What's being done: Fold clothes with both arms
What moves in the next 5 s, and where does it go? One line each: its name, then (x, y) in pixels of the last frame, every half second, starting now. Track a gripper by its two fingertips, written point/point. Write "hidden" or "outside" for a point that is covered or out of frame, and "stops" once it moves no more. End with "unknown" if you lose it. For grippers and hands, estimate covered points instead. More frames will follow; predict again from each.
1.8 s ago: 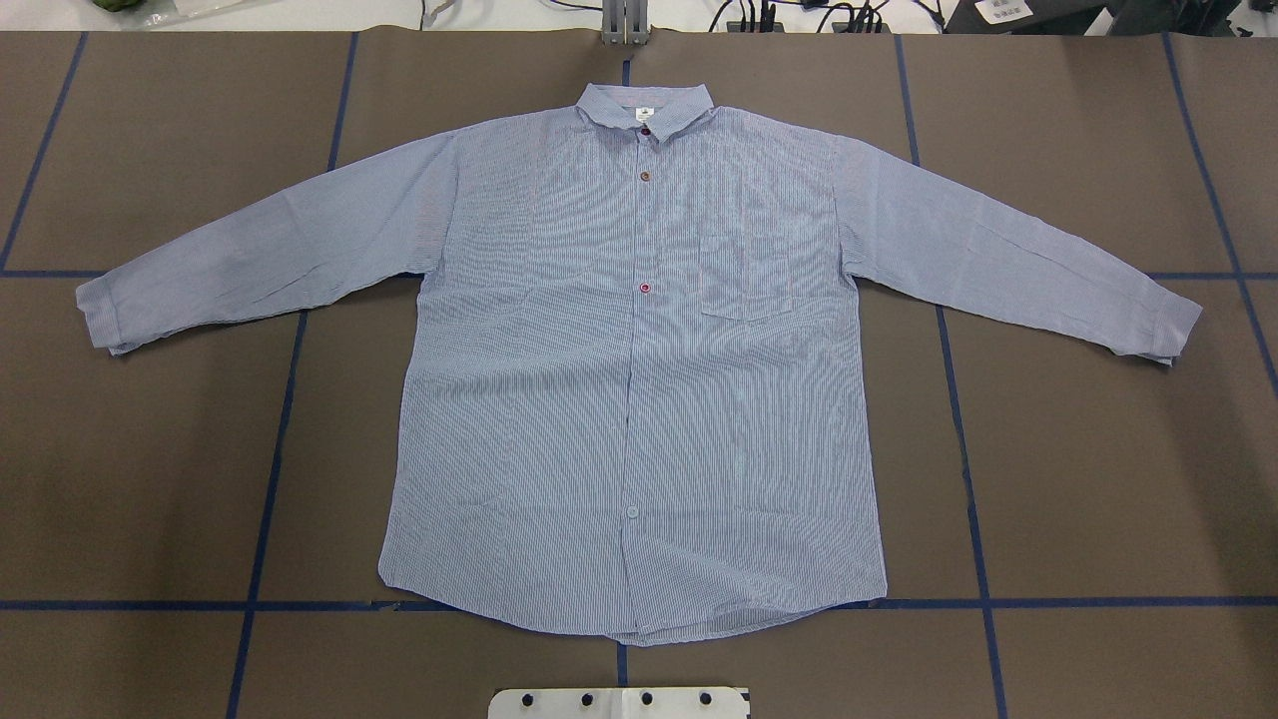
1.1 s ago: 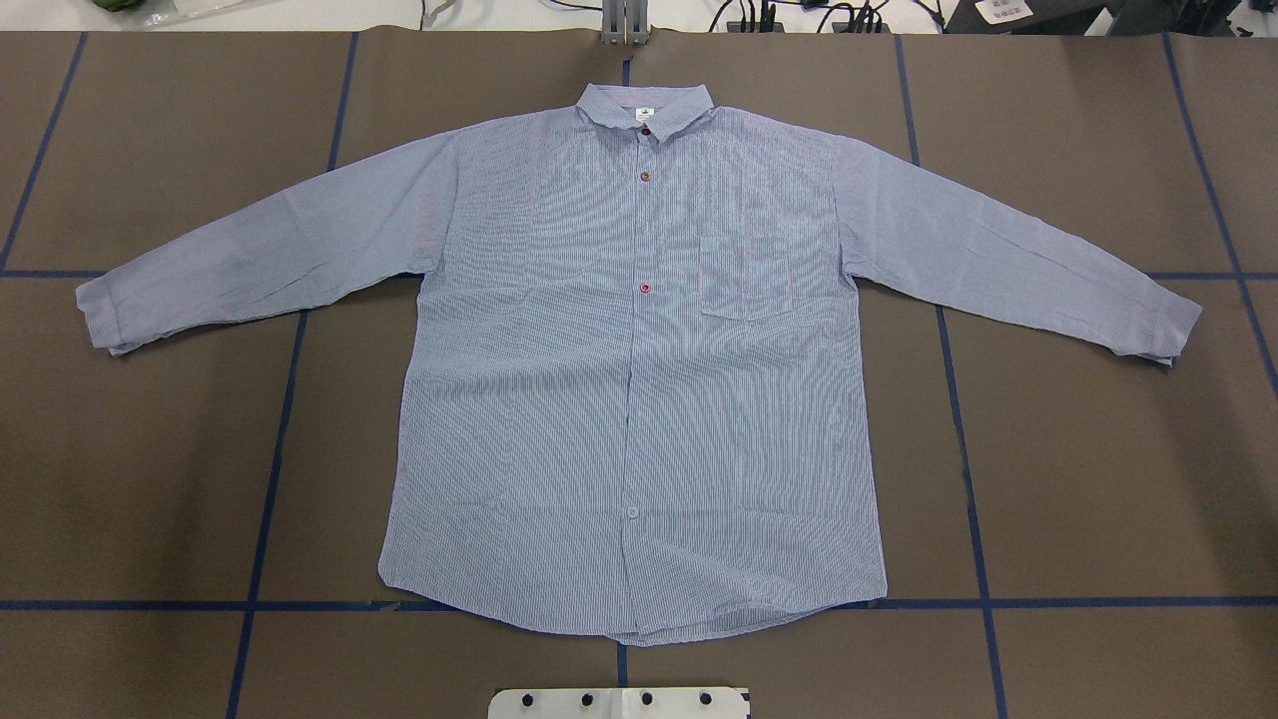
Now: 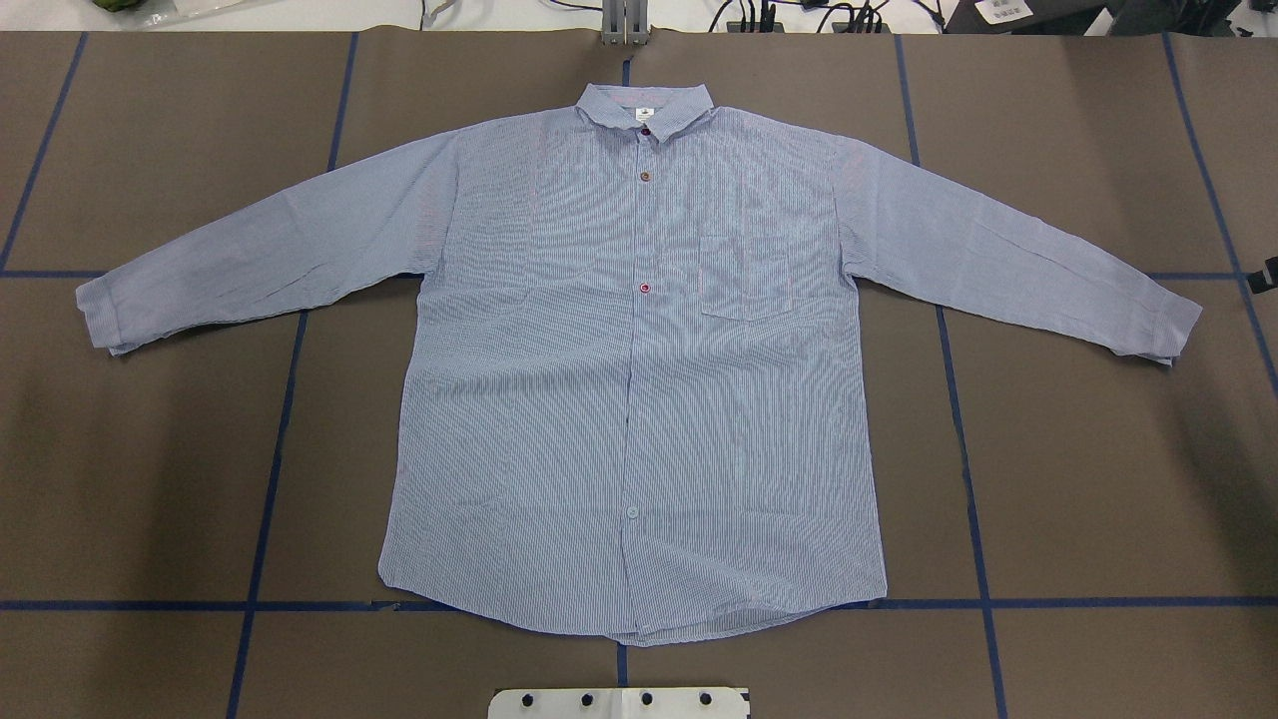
robot's right gripper: (1252, 285)/outside (1171, 314)/(1237, 310) (1156, 314)/(1215, 297) (1163, 313)/(1215, 295) (1169, 304)/(1216, 289) (1162, 299)/(1205, 286) (1165, 307)/(1203, 296) (1168, 314)/(1200, 306) (1168, 311)/(1181, 308) (1169, 295)/(1177, 293) (1173, 289)/(1173, 288)

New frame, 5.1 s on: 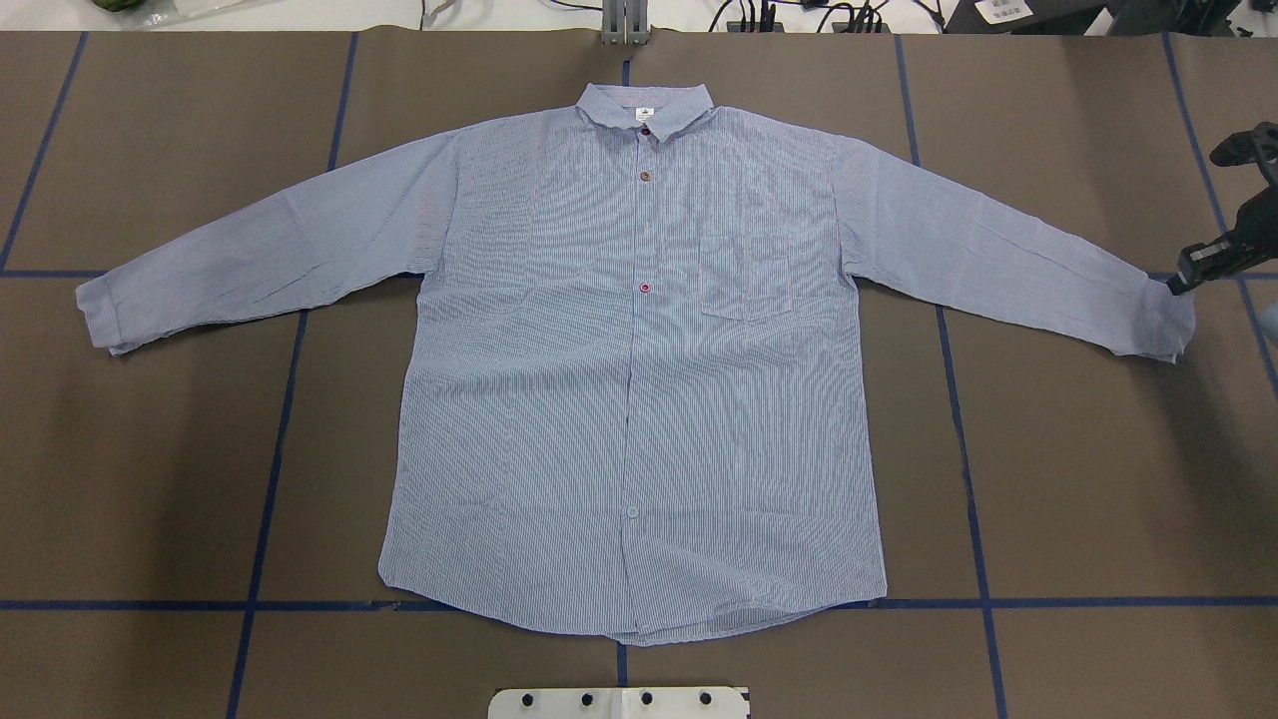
light blue striped shirt: (635, 346) (635, 345) (631, 344) (612, 344) (595, 348) stops
robot's right gripper: (1173, 288)/(1173, 288) (1151, 269)/(1151, 269) (1057, 193)/(1058, 193) (866, 134)/(866, 134) (689, 84)/(689, 84) (592, 114)/(592, 114) (549, 167)/(550, 167) (533, 195)/(534, 195) (503, 186)/(535, 184) (474, 185)/(553, 189) (579, 195)/(659, 198)

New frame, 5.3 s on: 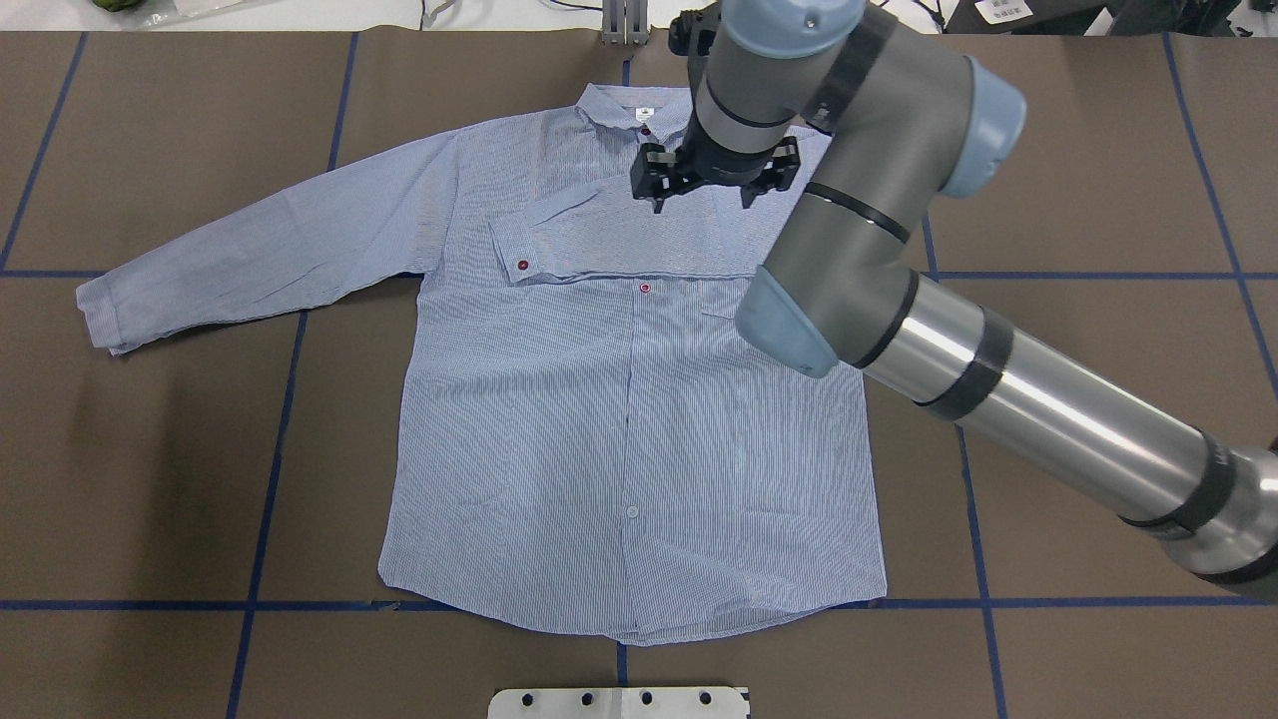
light blue striped shirt: (591, 352) (591, 352) (591, 352) (591, 352) (591, 352) (591, 352) (594, 352) (608, 354) (626, 360) (635, 366) (635, 367)
robot's left gripper: outside outside/(60, 286) (50, 326)/(105, 305) (71, 327)/(106, 314) (87, 320)/(106, 313) (95, 317)/(95, 317) (125, 293)/(125, 293) (261, 181)/(261, 181) (470, 75)/(470, 75) (659, 78)/(659, 78) (701, 154)/(702, 153)
robot's right gripper: (659, 205)/(740, 201) (768, 223)/(850, 212) (782, 227)/(864, 216) (784, 229)/(866, 218) (785, 228)/(867, 217) (791, 231)/(873, 220) (828, 242)/(909, 232) (921, 266)/(1002, 253) (1002, 287)/(1083, 271) (1021, 288)/(1102, 272) (1027, 288)/(1108, 273)

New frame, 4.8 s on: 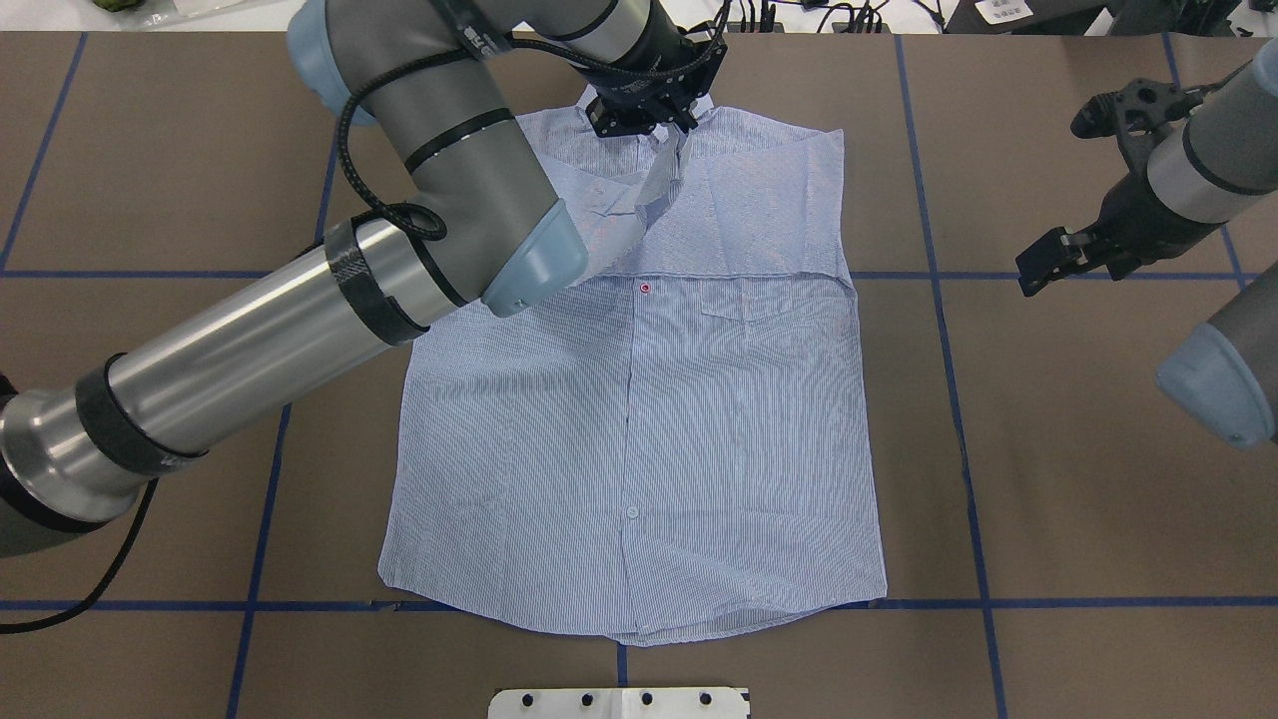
robot's left gripper: (688, 125)/(688, 125) (740, 239)/(740, 239) (777, 342)/(813, 325) (682, 341)/(753, 311) (513, 363)/(589, 352) (461, 378)/(538, 370) stops
robot's right gripper: (1026, 288)/(1107, 273) (1027, 290)/(1109, 276) (1016, 294)/(1096, 282) (955, 312)/(1032, 305) (860, 379)/(936, 383) (805, 475)/(883, 482) (824, 532)/(901, 538) (833, 553)/(908, 558) (837, 565)/(903, 569) (839, 572)/(901, 576) (841, 578)/(902, 581)

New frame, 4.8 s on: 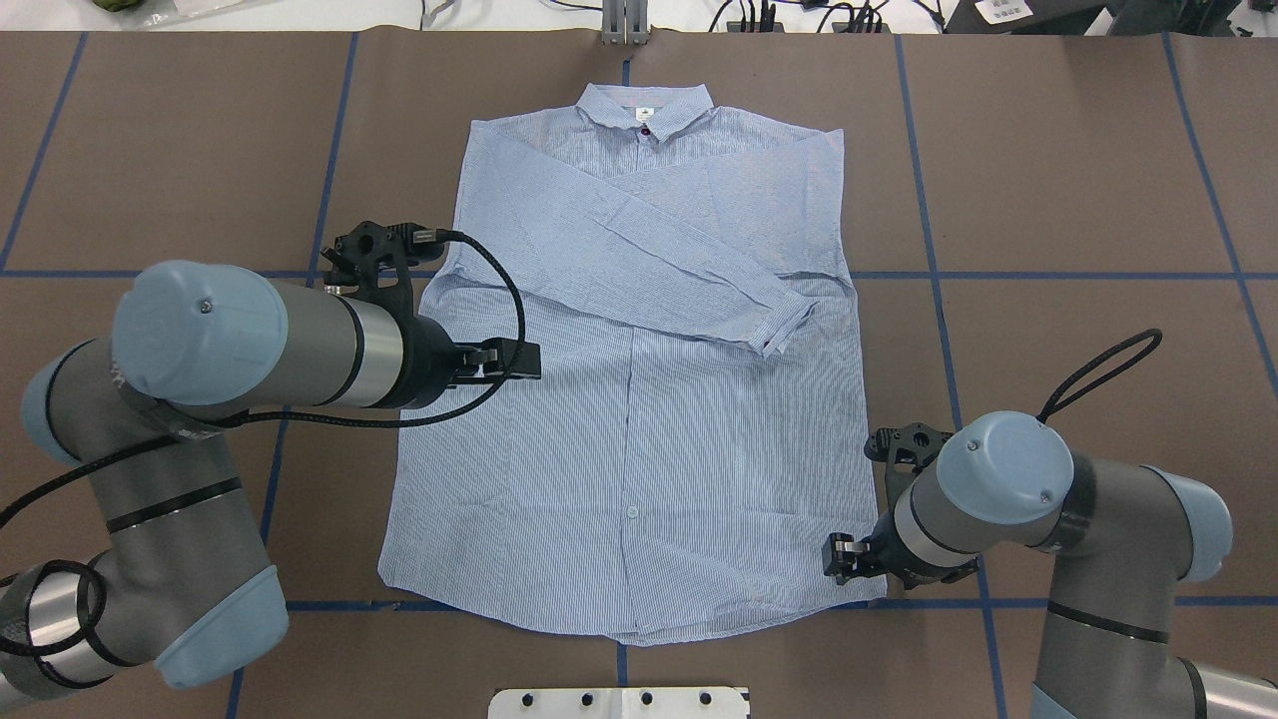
robot's left gripper: (458, 376)/(535, 368) (458, 375)/(535, 367) (457, 374)/(534, 366) (457, 372)/(533, 364) (456, 371)/(533, 363) (448, 373)/(525, 364) (410, 410)/(485, 399) (381, 489)/(455, 472) (366, 531)/(437, 515) (369, 544)/(430, 531) (381, 545)/(419, 537)
robot's right gripper: (840, 576)/(902, 580) (844, 580)/(898, 583) (853, 584)/(889, 586) (858, 584)/(884, 586) (864, 584)/(873, 585) (859, 582)/(860, 582) (845, 574)/(846, 574) (842, 555)/(843, 555) (841, 549)/(842, 549) stops

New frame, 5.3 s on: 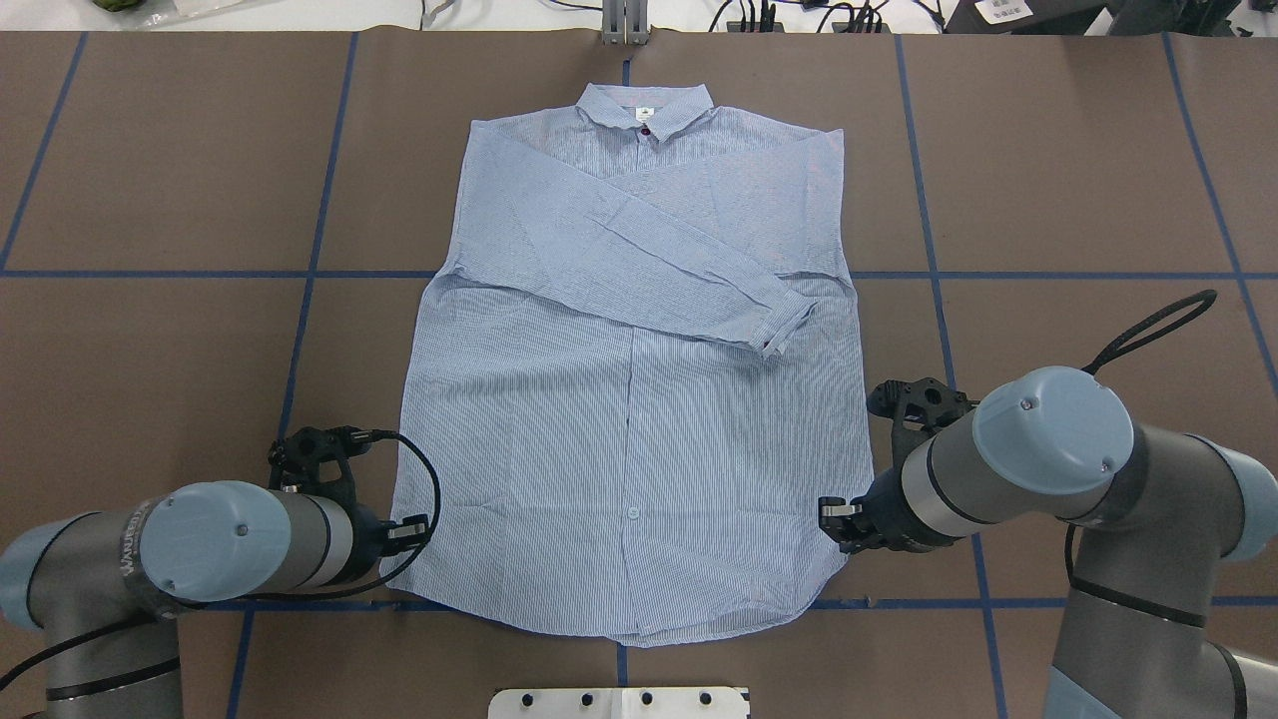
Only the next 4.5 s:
light blue striped shirt: (635, 367) (635, 367) (635, 367) (635, 368) (633, 372) (626, 383) (608, 414) (594, 439) (597, 433) (597, 361)
robot's left gripper: (382, 545)/(417, 538) (384, 546)/(413, 539) (392, 545)/(408, 542) (398, 544)/(398, 544) (387, 547)/(387, 547) (366, 560)/(367, 560) (333, 608)/(333, 608) (309, 647)/(309, 647) (335, 596)/(335, 596) (323, 449)/(323, 449)
robot's right gripper: (844, 543)/(845, 543) (845, 544)/(846, 544) (845, 543)/(847, 544) (846, 544)/(848, 544) (844, 545)/(845, 545) (842, 555)/(844, 555) (854, 555)/(856, 555) (881, 543)/(883, 544) (883, 527)/(884, 527) (867, 440)/(869, 441)

